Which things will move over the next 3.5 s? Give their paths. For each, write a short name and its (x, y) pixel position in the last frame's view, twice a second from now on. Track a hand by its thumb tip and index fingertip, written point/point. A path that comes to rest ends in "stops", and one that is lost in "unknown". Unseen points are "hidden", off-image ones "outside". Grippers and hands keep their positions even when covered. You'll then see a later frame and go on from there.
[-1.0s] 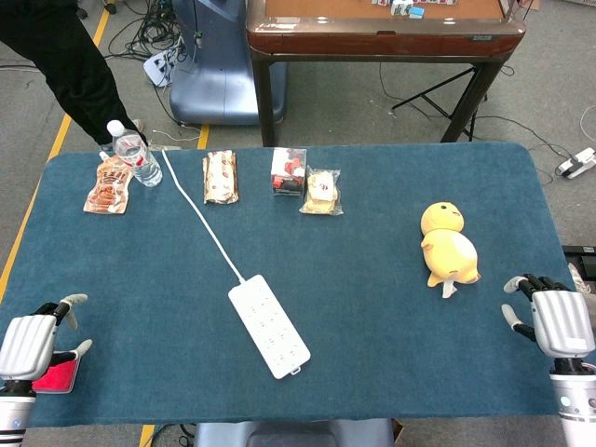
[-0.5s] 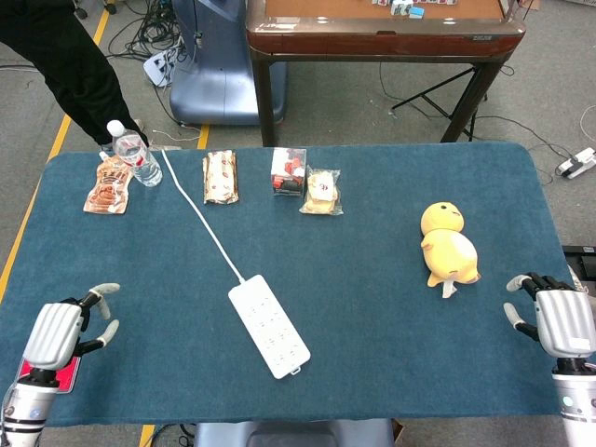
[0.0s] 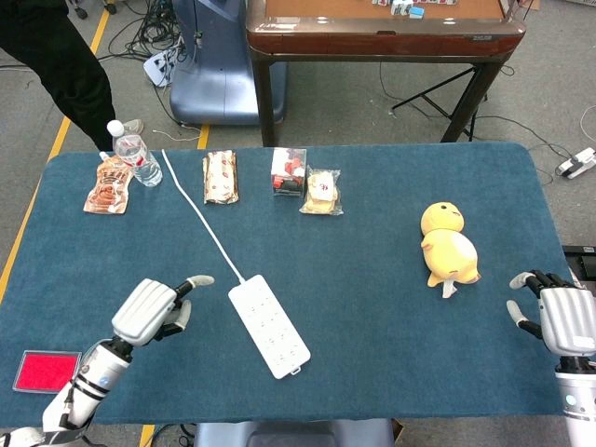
left robot hand: (187, 303)/(212, 280) (236, 305)/(260, 286) (246, 316)/(269, 297) (244, 315)/(266, 296) (238, 314)/(257, 295) (235, 313)/(251, 294) (229, 311)/(246, 291) (187, 299)/(207, 270)
right robot hand: (509, 302)/(512, 286) (506, 300)/(508, 284) (503, 300)/(504, 284) (500, 300)/(502, 284) (498, 301)/(499, 285) (495, 301)/(496, 285) (492, 299)/(494, 284) (484, 297)/(486, 281)

